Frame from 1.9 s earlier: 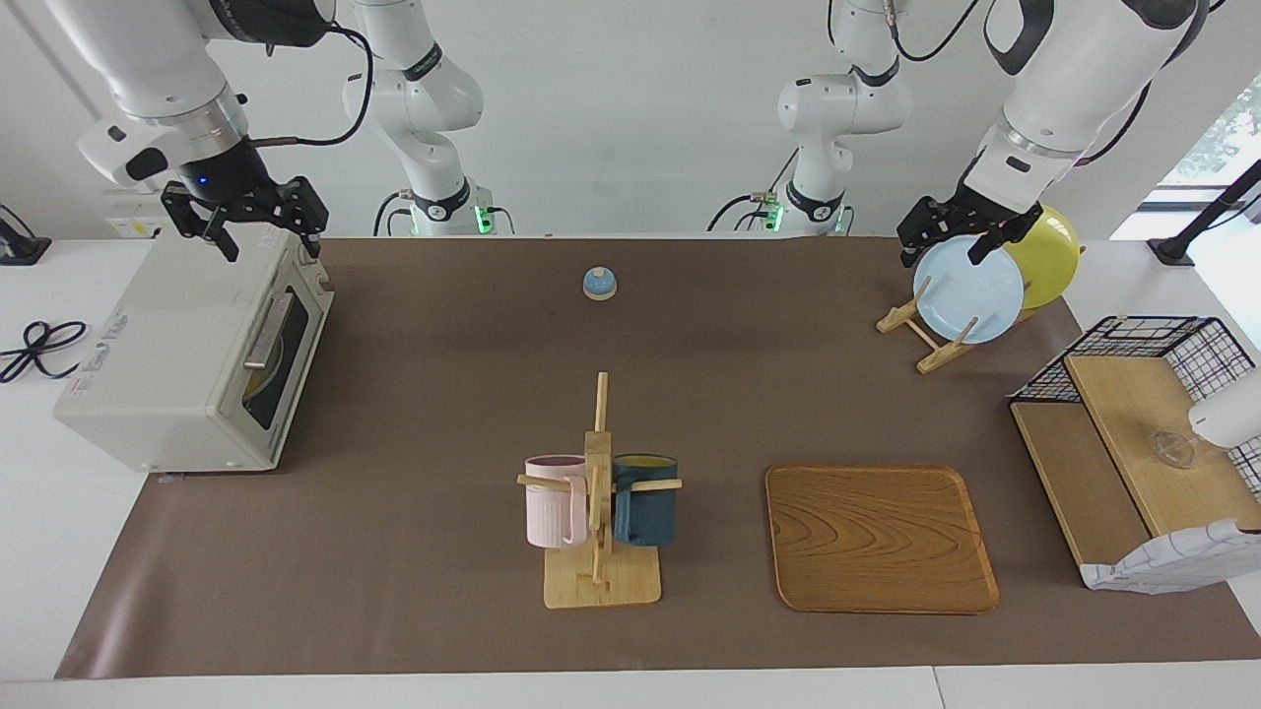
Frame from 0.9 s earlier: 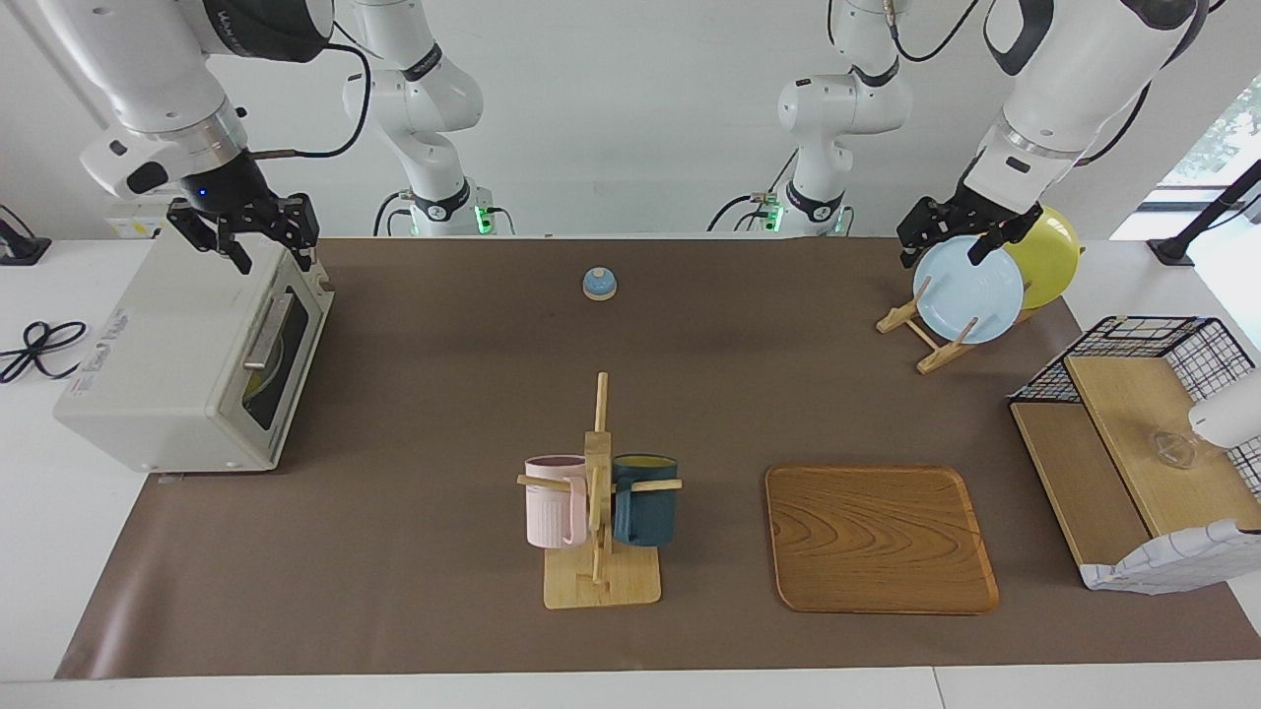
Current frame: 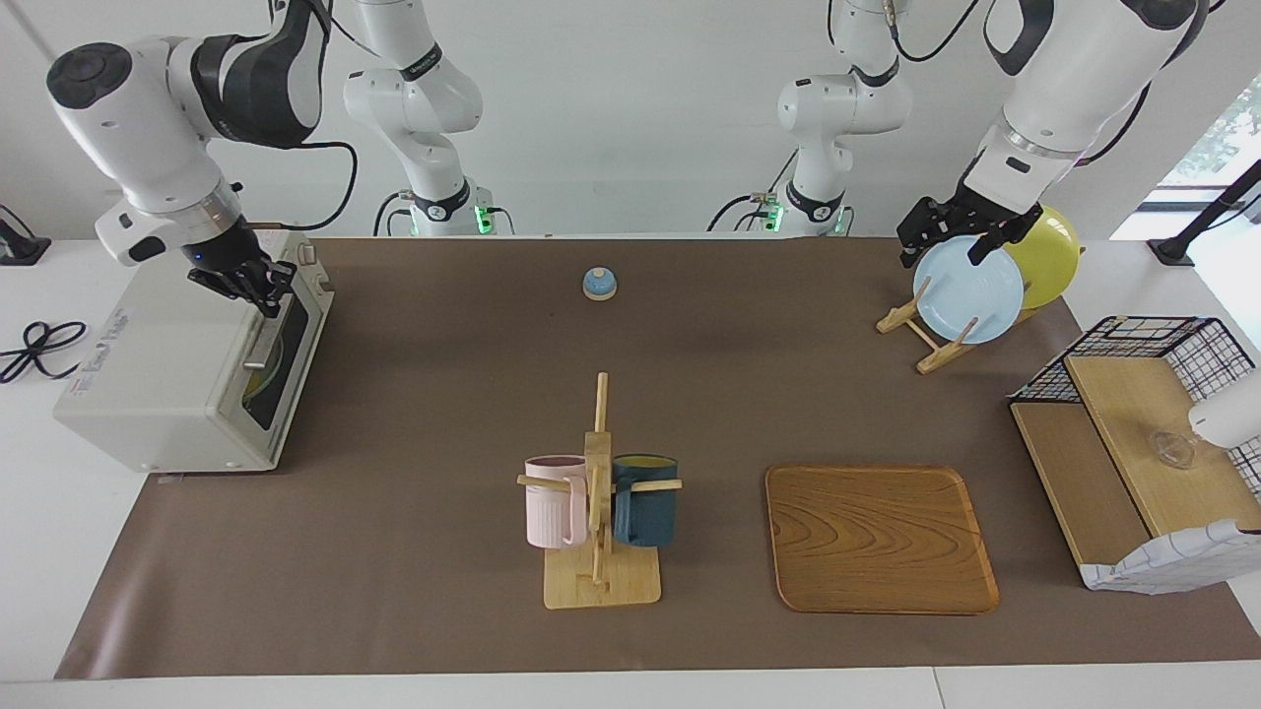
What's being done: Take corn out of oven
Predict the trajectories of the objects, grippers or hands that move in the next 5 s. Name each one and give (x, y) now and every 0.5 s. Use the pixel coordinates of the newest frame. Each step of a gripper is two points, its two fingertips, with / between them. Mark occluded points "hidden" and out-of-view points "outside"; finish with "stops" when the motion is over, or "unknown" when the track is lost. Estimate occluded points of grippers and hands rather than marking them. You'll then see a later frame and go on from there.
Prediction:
oven door with glass window: (282, 364) (282, 364) (282, 364) (289, 364) (308, 368) (330, 377) (342, 385) stops
robot's right gripper: (272, 312)/(272, 312) (265, 321)/(266, 321) (265, 326)/(265, 326) (282, 329)/(282, 329) (340, 351)/(340, 351) (381, 384)/(381, 383) (399, 408)/(400, 408) (429, 414)/(429, 414) (413, 390)/(414, 390) (339, 372)/(373, 370) (328, 358)/(349, 358)

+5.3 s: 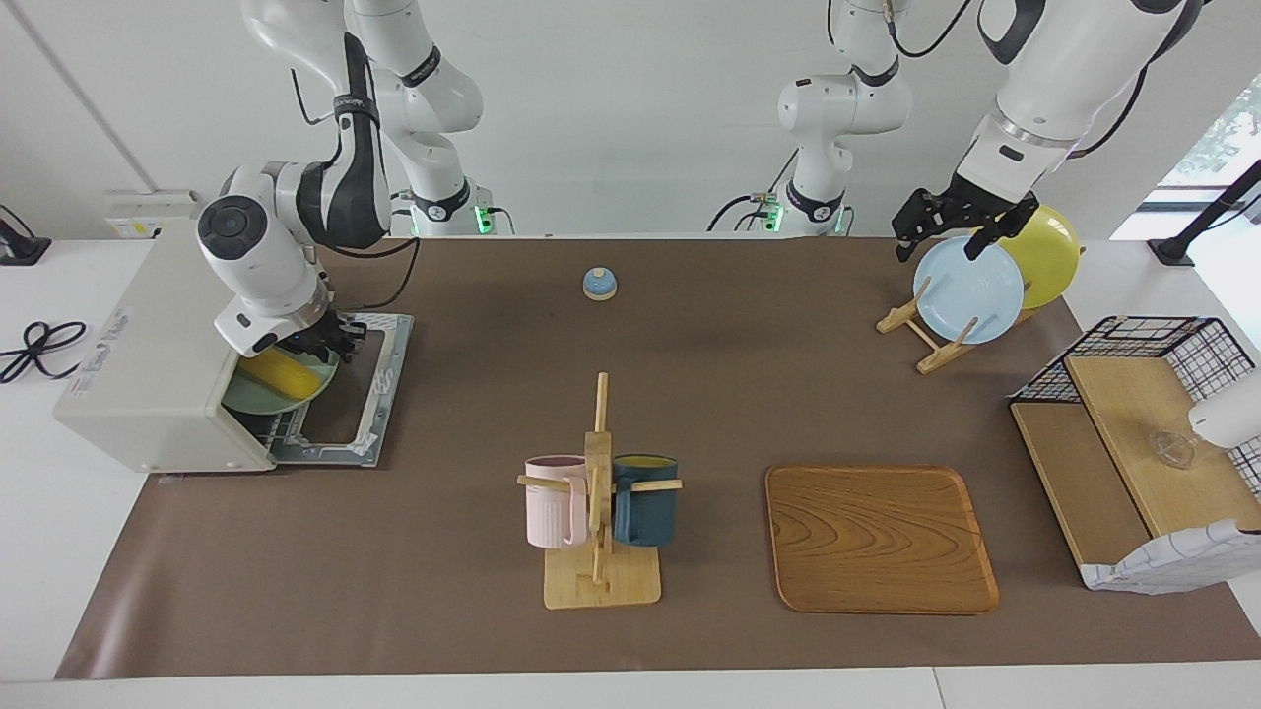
light green plate: (276, 364) (277, 367) (302, 372) (373, 368) (475, 359) (571, 370) (588, 370) stops
yellow corn cob: (274, 366) (275, 366) (298, 369) (363, 370) (466, 362) (565, 369) (583, 368) stops
robot's left gripper: (909, 255)/(972, 253) (909, 255)/(972, 253) (910, 256)/(974, 253) (911, 256)/(975, 254) (913, 256)/(976, 254) (913, 256)/(976, 254) (913, 256)/(976, 253) (901, 262)/(960, 253) (784, 287)/(834, 269) (755, 288)/(801, 268) (638, 310)/(674, 283)
robot's right gripper: (326, 359)/(347, 359) (330, 361)/(338, 360) (356, 358)/(358, 358) (458, 346)/(460, 346) (570, 341)/(571, 341) (625, 370)/(626, 370) (636, 368)/(651, 369) (542, 358)/(561, 358) (463, 371)/(464, 371) (410, 386)/(410, 386) (401, 387)/(402, 387)

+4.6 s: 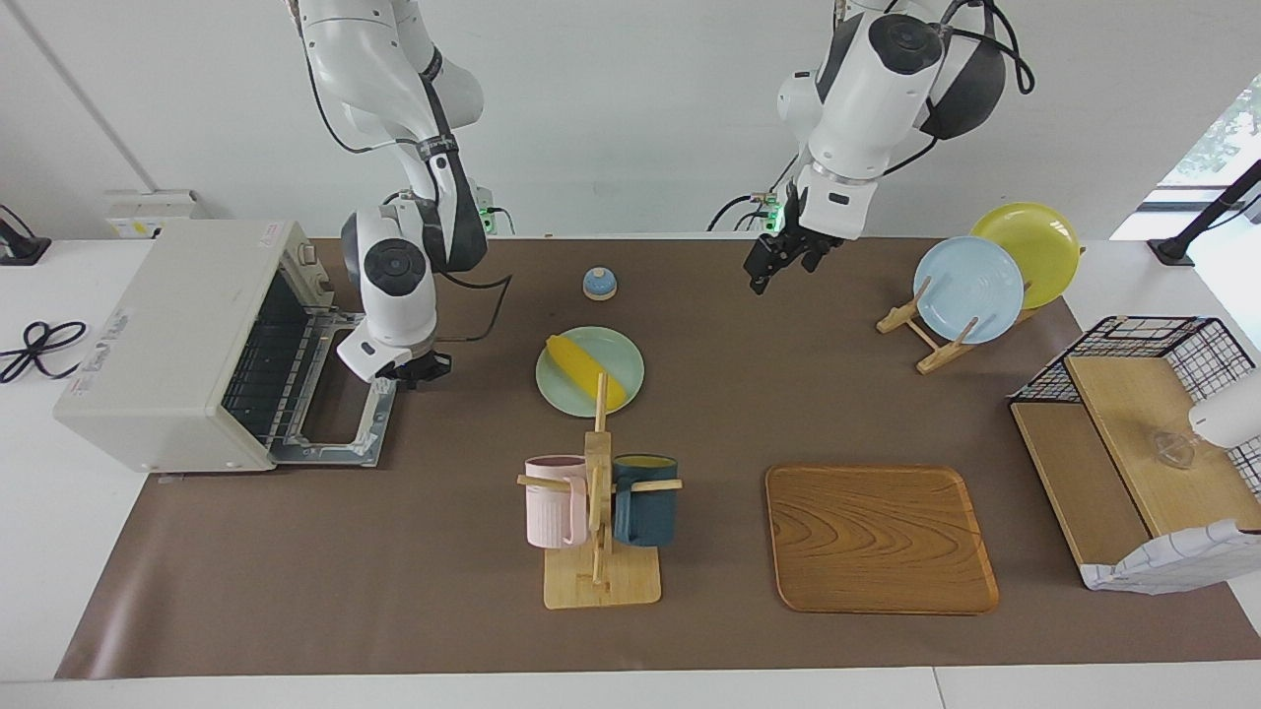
oven door with glass window: (345, 388) (345, 388) (343, 384) (316, 370) (284, 365) stops
yellow corn cob: (585, 370) (585, 370) (585, 370) (585, 370) (585, 370) (582, 374) (648, 374) (763, 389) (841, 448) (865, 510) (870, 535)
robot's left gripper: (732, 288)/(777, 267) (619, 321)/(653, 292) (580, 370)/(606, 334) (584, 406)/(606, 367) (580, 407)/(604, 371) (582, 399)/(596, 379) (622, 387)/(639, 368) (773, 420)/(800, 410) (837, 466)/(867, 462) (853, 540)/(883, 537) (861, 560)/(891, 556)
robot's right gripper: (405, 387)/(405, 387) (401, 388)/(402, 388) (398, 386)/(399, 386) (342, 345)/(343, 345) (269, 325)/(270, 325) (274, 303)/(275, 303) (261, 257)/(285, 253) (253, 261)/(328, 248) (261, 261)/(335, 249) (244, 259)/(318, 249) (230, 258)/(305, 256)

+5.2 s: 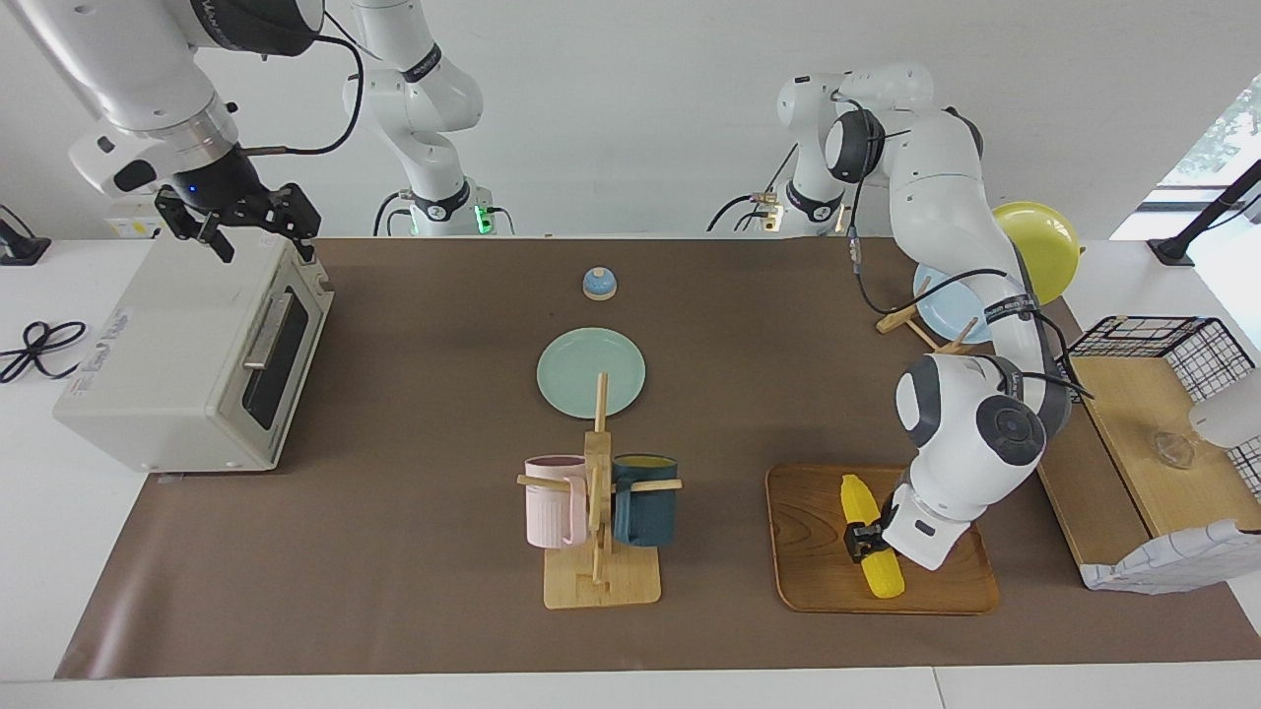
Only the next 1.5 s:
robot's left gripper: (860, 560)/(891, 556) (857, 510)/(916, 505) (889, 393)/(953, 387) (906, 275)/(969, 269)

